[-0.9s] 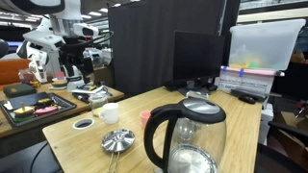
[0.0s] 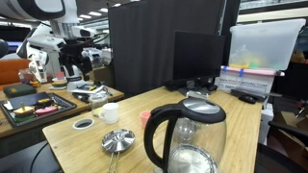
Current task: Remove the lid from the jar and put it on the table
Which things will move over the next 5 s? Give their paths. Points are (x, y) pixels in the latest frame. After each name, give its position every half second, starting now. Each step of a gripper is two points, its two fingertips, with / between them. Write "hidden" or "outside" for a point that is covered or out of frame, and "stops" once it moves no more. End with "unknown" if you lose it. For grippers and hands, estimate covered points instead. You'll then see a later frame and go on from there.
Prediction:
clear glass jar lid: (98, 97) (98, 97) (98, 97) (98, 97) (98, 97) (98, 97) (98, 97) (99, 97) (100, 96) (98, 90) (87, 92)
gripper: (87, 80)/(73, 75) (90, 78)/(76, 75) (96, 79)/(83, 78) (101, 86)/(89, 86) (103, 91)/(91, 90) (104, 96)/(92, 95) (103, 96)/(94, 95) (102, 95)/(98, 94) (102, 95)/(99, 94) (103, 85)/(99, 84) (91, 88)/(87, 86)

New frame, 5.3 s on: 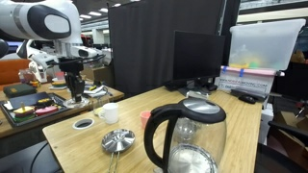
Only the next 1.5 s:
clear glass jar lid: (76, 102) (77, 120) (79, 132) (79, 132)
gripper: (80, 100)/(77, 98) (79, 119)/(77, 116) (84, 125)/(82, 120) (87, 108)/(80, 99)

